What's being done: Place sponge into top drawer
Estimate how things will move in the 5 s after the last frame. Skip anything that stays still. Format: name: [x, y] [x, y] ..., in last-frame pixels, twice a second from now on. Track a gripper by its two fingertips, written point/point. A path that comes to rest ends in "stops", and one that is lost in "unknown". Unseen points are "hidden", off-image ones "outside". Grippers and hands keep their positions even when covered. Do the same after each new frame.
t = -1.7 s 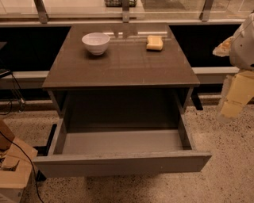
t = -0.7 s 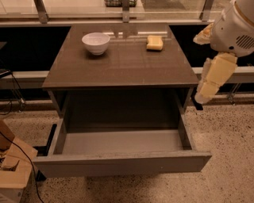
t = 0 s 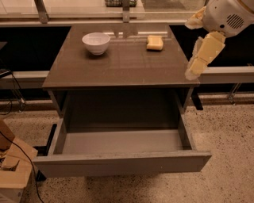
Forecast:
robot gripper with yellow fingers: [189, 77]/[190, 67] [179, 72]/[179, 64] [166, 65]/[168, 57] [157, 59]/[159, 51] [153, 55]/[155, 48] [146, 57]/[150, 50] [139, 53]/[143, 46] [138, 48]/[142, 43] [138, 46]/[142, 40] [141, 47]/[144, 41] [142, 47]/[145, 42]

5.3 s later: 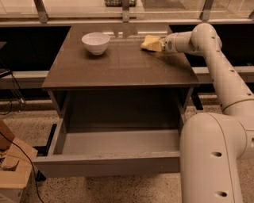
yellow sponge: [152, 43] [150, 42] [143, 37] [136, 25] [139, 15] [142, 15] [137, 25] [141, 48] [143, 69] [144, 88] [143, 105]
robot gripper with yellow fingers: [142, 47]/[146, 42] [141, 45]/[145, 41] [135, 41]/[139, 37] [135, 31]/[138, 25] [143, 22]/[145, 13] [146, 22]/[149, 12] [141, 32]/[144, 23] [149, 54]/[149, 44] [151, 76]/[151, 65] [149, 97]/[151, 85] [146, 114]/[150, 103]

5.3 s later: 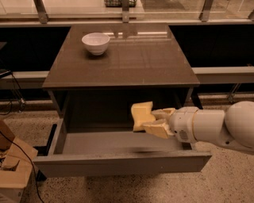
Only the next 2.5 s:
yellow sponge: [143, 117] [136, 125] [129, 130] [123, 132] [121, 133] [120, 133]
robot gripper with yellow fingers: [143, 126]/[149, 115] [136, 134]/[141, 123] [129, 138]/[134, 128] [124, 138]/[128, 129] [121, 139]/[126, 129] [119, 140]/[125, 129]

